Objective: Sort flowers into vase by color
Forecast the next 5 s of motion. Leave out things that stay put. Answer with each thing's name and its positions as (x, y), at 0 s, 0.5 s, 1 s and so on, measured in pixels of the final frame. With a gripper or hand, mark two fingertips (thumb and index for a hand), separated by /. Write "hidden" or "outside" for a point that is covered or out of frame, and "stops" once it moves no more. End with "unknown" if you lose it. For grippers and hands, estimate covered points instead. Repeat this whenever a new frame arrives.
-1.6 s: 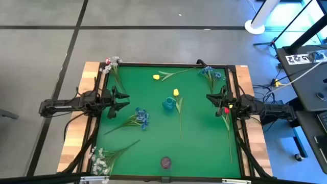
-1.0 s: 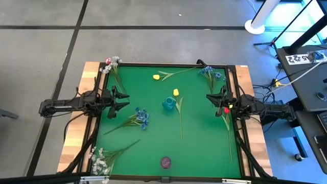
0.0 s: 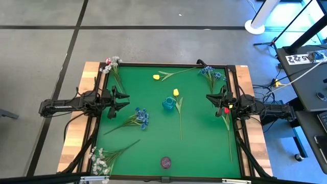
yellow tulip: (179, 111) (179, 111) (179, 111) (179, 111) (179, 111) (179, 111) (179, 111) (191, 120) (198, 131) (197, 131) (195, 127)
robot's right gripper: (206, 97)/(206, 95) (209, 90)/(209, 89) (203, 75)/(204, 74) (176, 92)/(180, 89) (179, 112)/(183, 105) (179, 113)/(184, 108) (179, 110)/(181, 107) (192, 116)/(193, 116) (197, 132)/(201, 128) (189, 120)/(192, 117) (188, 120)/(190, 118)

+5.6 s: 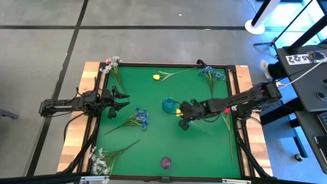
yellow tulip: (193, 122) (171, 86) (166, 89) (165, 97) (158, 95) stops
white flower bunch: (110, 158) (110, 158) (110, 158) (110, 158) (110, 158) (110, 158) (110, 158) (110, 158) (110, 158) (117, 147) (128, 129)
hand on the left: outside (297, 10)/(296, 15) (247, 49)/(249, 53) (196, 21)/(197, 26) (175, 6)/(177, 10) outside outside outside outside outside outside
robot's left gripper: (129, 97)/(129, 103) (129, 97)/(129, 103) (129, 97)/(129, 103) (129, 97)/(129, 103) (129, 97)/(129, 103) (128, 92)/(126, 94) (125, 95)/(123, 98) (126, 147)/(127, 152) (110, 155)/(114, 160) (113, 151)/(115, 154) (134, 131)/(134, 131)
robot's right gripper: (179, 115)/(179, 114) (167, 74)/(167, 74) (161, 79)/(161, 79) (170, 102)/(172, 99) (188, 107)/(193, 104) (185, 105)/(188, 103) (185, 102)/(189, 100) (188, 106)/(191, 101) (189, 114)/(191, 105) (194, 114)/(196, 105) (200, 106)/(202, 100)

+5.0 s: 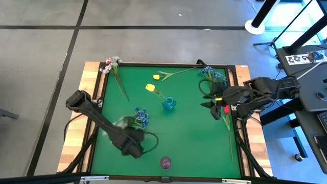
white flower bunch: (128, 129) (152, 122) (169, 112) (174, 97) (180, 83) (177, 78) (174, 81) (172, 84) stops
white flower bunch: (114, 74) (114, 74) (114, 74) (114, 74) (114, 74) (114, 74) (114, 74) (114, 74) (117, 74) (122, 74) (126, 75)
red tulip: (115, 77) (115, 77) (115, 77) (115, 77) (115, 77) (115, 77) (115, 77) (115, 77) (118, 77) (123, 77) (127, 78)
robot's left gripper: (134, 131)/(134, 131) (169, 121)/(169, 121) (169, 124)/(169, 124) (167, 122)/(167, 125) (155, 132)/(157, 138) (133, 132)/(136, 137) (120, 101)/(125, 103) (116, 78)/(122, 78) (114, 75)/(120, 73) (118, 80)/(118, 80) (130, 75)/(131, 75)
robot's right gripper: (200, 106)/(202, 100) (179, 123)/(181, 120) (168, 133)/(170, 131) (172, 126)/(172, 126) (186, 74)/(186, 74) (171, 84)/(171, 83) (169, 93)/(171, 89) (185, 88)/(188, 80) (202, 94)/(204, 87) (210, 100)/(209, 97) (223, 105)/(223, 105)

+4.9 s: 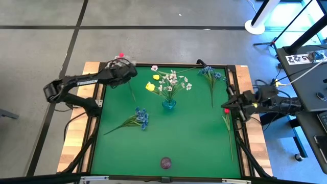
white flower bunch: (126, 74) (126, 82) (128, 87) (130, 90) (133, 93) (133, 88) (133, 82) (133, 76) (159, 85) (171, 89) (176, 88)
red tulip: (127, 77) (127, 85) (127, 91) (127, 93) stops
blue flower bunch: (132, 121) (132, 122) (132, 123) (132, 126) (133, 129) stops
robot's left gripper: (128, 76)/(128, 76) (131, 82)/(131, 82) (126, 94)/(129, 93) (131, 99)/(134, 98) (133, 102)/(134, 102) (141, 95)/(141, 95) (141, 91)/(141, 91) (140, 89)/(140, 89) (155, 99)/(155, 99) (164, 89)/(164, 89) (177, 96)/(177, 96)
robot's right gripper: (221, 107)/(221, 106) (214, 104)/(214, 103) (214, 102)/(214, 102) (214, 102)/(214, 102) (214, 102)/(214, 102) (214, 102)/(214, 102) (214, 102)/(214, 102) (213, 103)/(213, 103) (213, 103)/(213, 103) (213, 103)/(213, 103) (213, 98)/(213, 97)

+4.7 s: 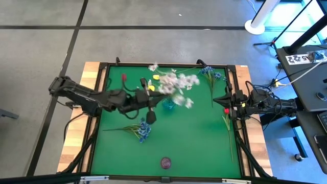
yellow tulip: (158, 95) (157, 95) (156, 96) (155, 97) (153, 99) (151, 98) (152, 96) (152, 95) (152, 92) (151, 89) (151, 86)
white flower bunch: (170, 84) (169, 84) (169, 83) (166, 82) (161, 83) (160, 83) (163, 81) (162, 79) (159, 76) (155, 73) (154, 72)
white flower bunch: (175, 88) (176, 87) (176, 86) (177, 89) (178, 93) (176, 93) (175, 95) (174, 96) (173, 94) (170, 85) (169, 81)
blue glass vase: (169, 104) (169, 104) (169, 103) (168, 103) (166, 103) (165, 103) (165, 102) (163, 100) (162, 98) (160, 93) (160, 91)
robot's left gripper: (168, 94)/(168, 94) (181, 93)/(181, 93) (179, 93)/(179, 93) (172, 92)/(172, 92) (172, 97)/(174, 101) (172, 93)/(175, 98) (172, 93)/(174, 98) (165, 93)/(168, 100) (168, 89)/(172, 96) (162, 85)/(167, 90) (164, 83)/(166, 85)
robot's right gripper: (213, 100)/(213, 100) (213, 98)/(213, 97) (213, 99)/(213, 99) (213, 101)/(213, 101) (213, 99)/(213, 98) (213, 97)/(213, 94) stops

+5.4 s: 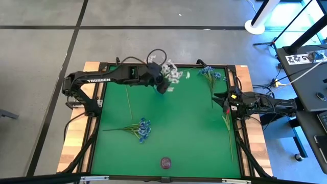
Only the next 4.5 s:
blue flower bunch: (212, 82) (212, 82) (212, 82) (212, 82) (212, 82) (212, 82) (212, 82) (212, 82) (208, 84) (202, 88)
robot's left gripper: (162, 77)/(167, 81) (161, 75)/(165, 78) (165, 80)/(165, 80) (168, 77)/(168, 78) (174, 75)/(175, 78) (160, 124)/(160, 126) (149, 144)/(149, 145) (149, 140)/(150, 141) (153, 131)/(154, 133) (148, 128)/(148, 129)
robot's right gripper: (212, 98)/(214, 95) (212, 99)/(214, 95) (212, 99)/(214, 95) (211, 101)/(213, 98) (211, 100)/(212, 97) (209, 86)/(212, 85) (205, 87)/(212, 86) (210, 79)/(217, 79) (211, 81)/(211, 81) (203, 80)/(204, 80)

